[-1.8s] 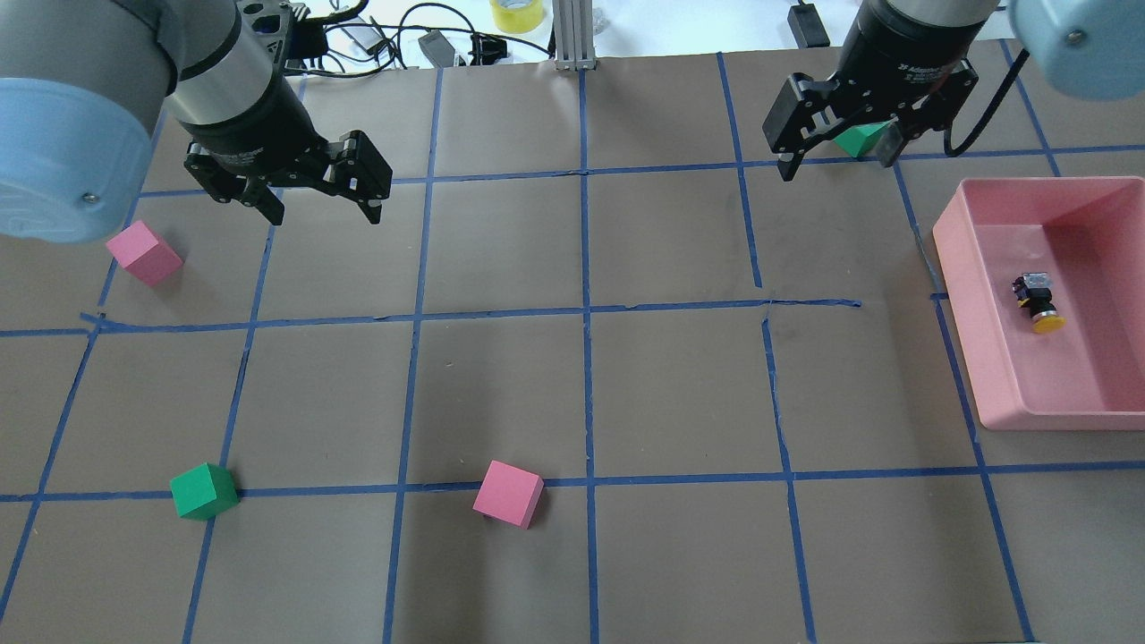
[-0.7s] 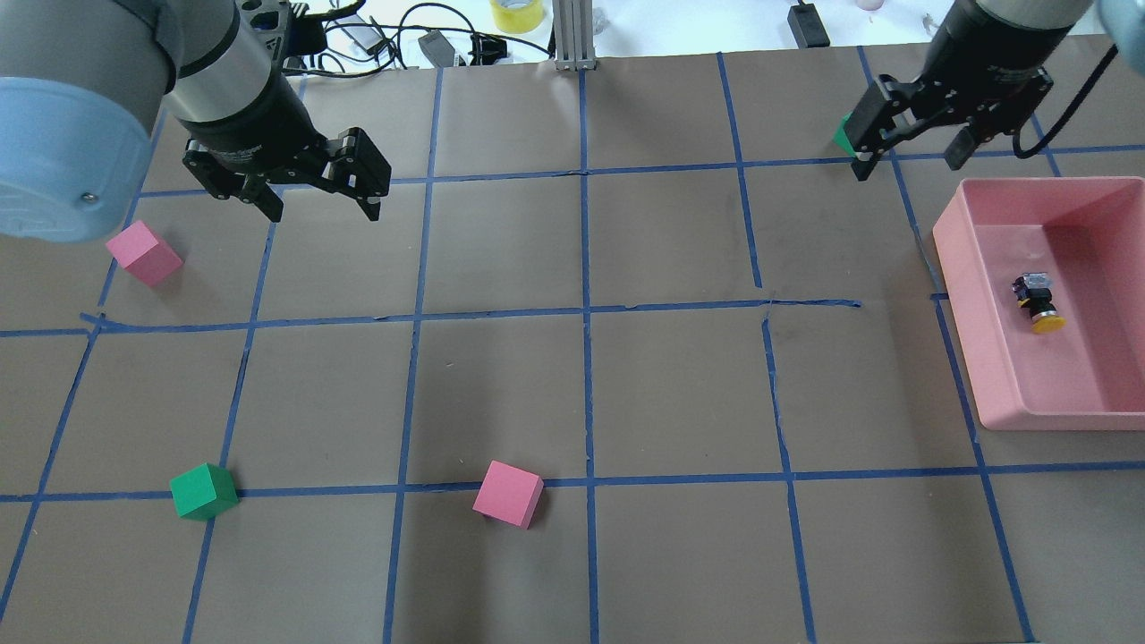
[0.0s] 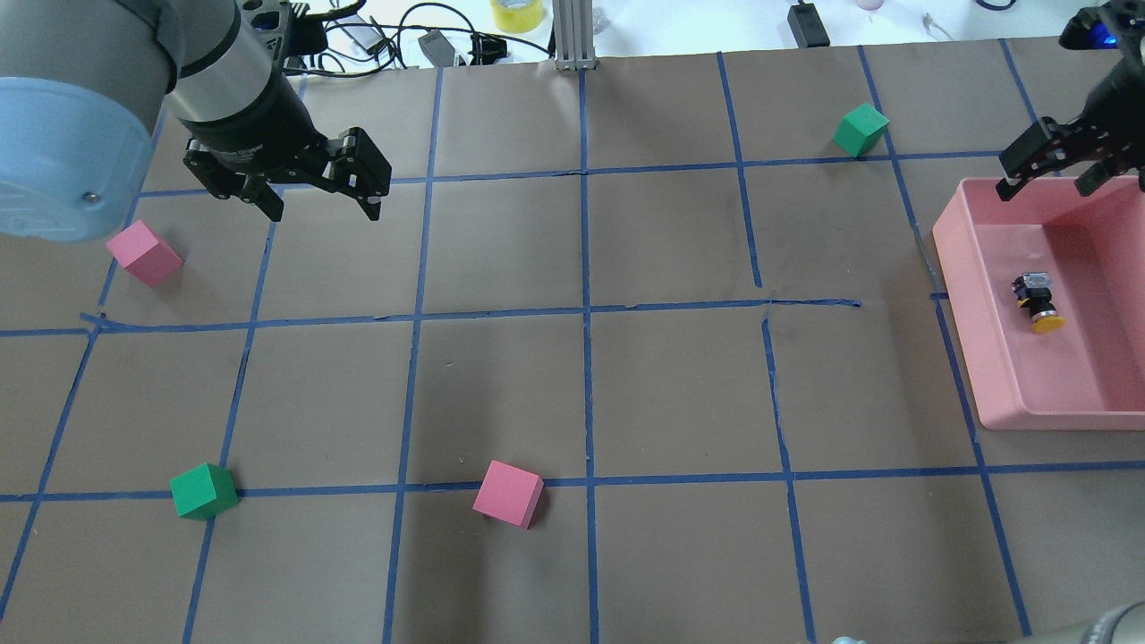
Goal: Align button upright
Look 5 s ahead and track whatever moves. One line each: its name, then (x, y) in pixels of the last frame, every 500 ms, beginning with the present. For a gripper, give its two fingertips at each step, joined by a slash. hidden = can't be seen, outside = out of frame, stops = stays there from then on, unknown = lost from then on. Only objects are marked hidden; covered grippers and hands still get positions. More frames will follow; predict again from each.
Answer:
yellow-capped black push button: (1038, 302) (1038, 302) (1038, 302) (1038, 302) (1038, 302) (1038, 302) (1038, 302) (1038, 302) (1042, 300) (1059, 293) (1075, 283)
robot's right gripper: (1007, 194)/(1081, 190) (1021, 233)/(1087, 229) (1025, 256)/(1089, 251) (1021, 270)/(1086, 263) (1017, 274)/(1081, 267) (1010, 275)/(1073, 268) (1006, 281)/(1068, 274) (1002, 287)/(1063, 280) (1007, 300)/(1047, 295) (1015, 302)/(1043, 299) (1040, 277)/(1070, 273)

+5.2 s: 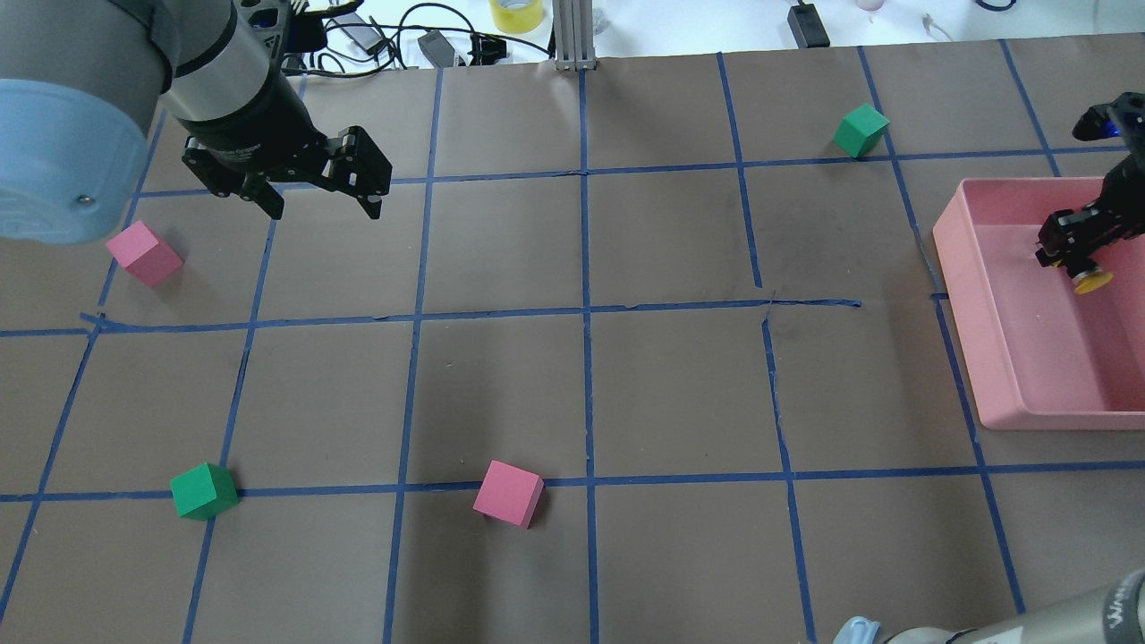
yellow-capped black push button: (1082, 265) (938, 251) (794, 237) (697, 245) (644, 274) (594, 301) (591, 309) stops
robot's left gripper: (284, 212)/(374, 211) (285, 213)/(374, 211) (287, 213)/(376, 211) (288, 214)/(377, 211) (288, 214)/(377, 212) (288, 214)/(376, 212) (285, 217)/(374, 216) (285, 214)/(374, 213) (286, 211)/(375, 210) (300, 234)/(387, 233) (300, 298)/(388, 297)
robot's right gripper: (1045, 258)/(1075, 253) (983, 213)/(1014, 208) (793, 208)/(827, 206) (633, 238)/(666, 238) (586, 267)/(617, 267) (576, 289)/(605, 290) (573, 298)/(601, 299) (573, 303)/(601, 304) (574, 306)/(602, 307) (571, 311)/(610, 313) (580, 278)/(645, 279)

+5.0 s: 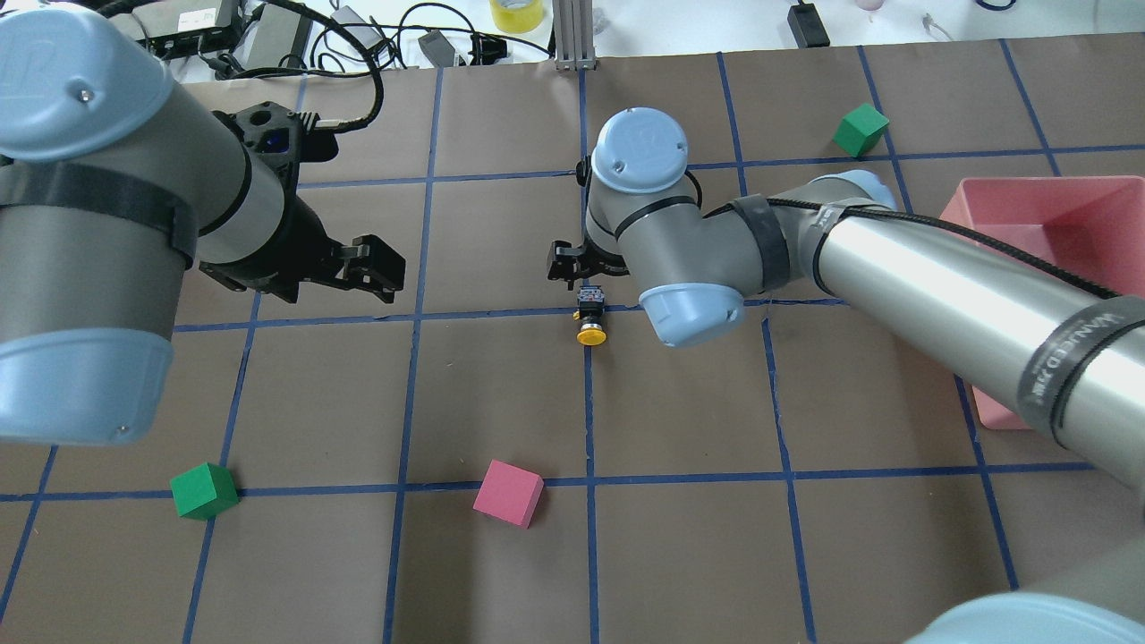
robot's left gripper: (300, 293)/(388, 292) (322, 316)/(406, 316) (384, 301)/(466, 308) (424, 315)/(501, 325) (440, 297)/(515, 307) (471, 298)/(542, 311) (511, 330)/(577, 347) (549, 327)/(614, 339) (539, 324)/(600, 325) (560, 313)/(619, 311) (567, 326)/(618, 324)
robot's right gripper: (574, 282)/(639, 283) (697, 234)/(770, 233) (769, 196)/(857, 194) (764, 194)/(856, 190) (763, 196)/(855, 192) (762, 197)/(853, 193) (760, 198)/(851, 195) (757, 191)/(847, 189) stops

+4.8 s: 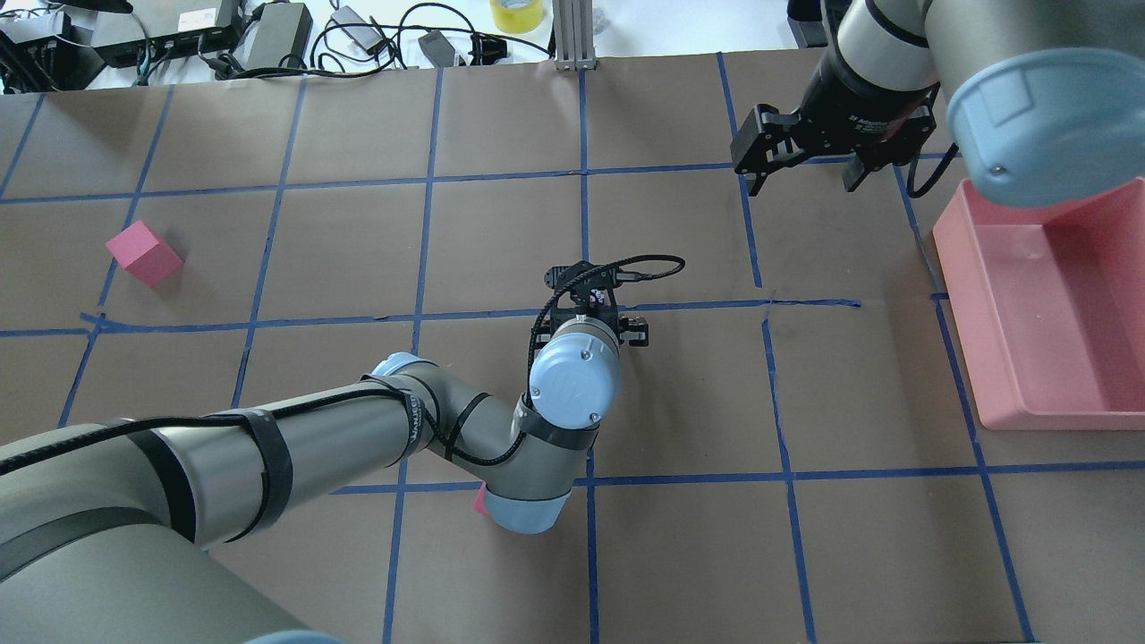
yellow-capped black push button: hidden hidden hidden (590, 315) (590, 315) (591, 315) (594, 313) (599, 306) hidden hidden (514, 251)
robot's left gripper: (565, 322)/(620, 321) (566, 332)/(616, 331) (571, 337)/(622, 337) (568, 340)/(617, 341) (575, 337)/(612, 338) (577, 339)/(609, 340) (580, 335)/(608, 336) (590, 307)/(619, 308) (569, 284)/(599, 286) (519, 264)/(551, 266) (498, 263)/(532, 262)

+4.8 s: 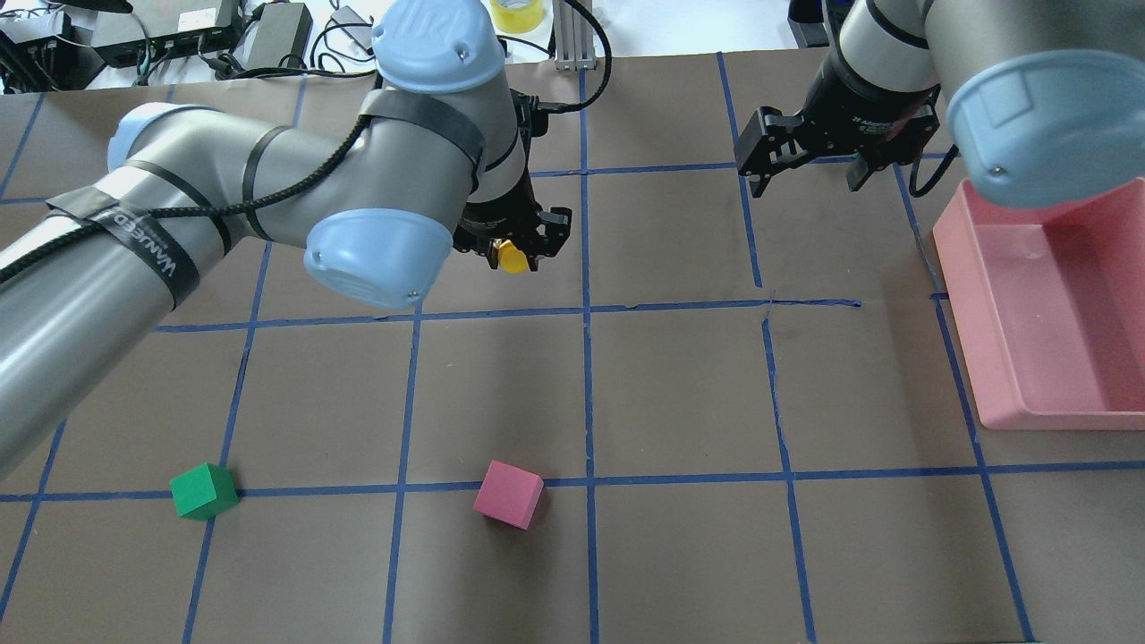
yellow-capped black push button: (512, 247) (518, 259) (523, 270) (529, 282) (548, 287) (561, 291) (569, 294) stops
robot's left gripper: (498, 263)/(532, 264) (508, 257)/(542, 251) (500, 271)/(535, 265) (512, 293)/(545, 286) (532, 299)/(561, 292) (546, 296)/(575, 289) (554, 304)/(582, 298) (549, 298)/(588, 290) (524, 254)/(582, 245) (455, 181)/(527, 177) (404, 139)/(480, 136)

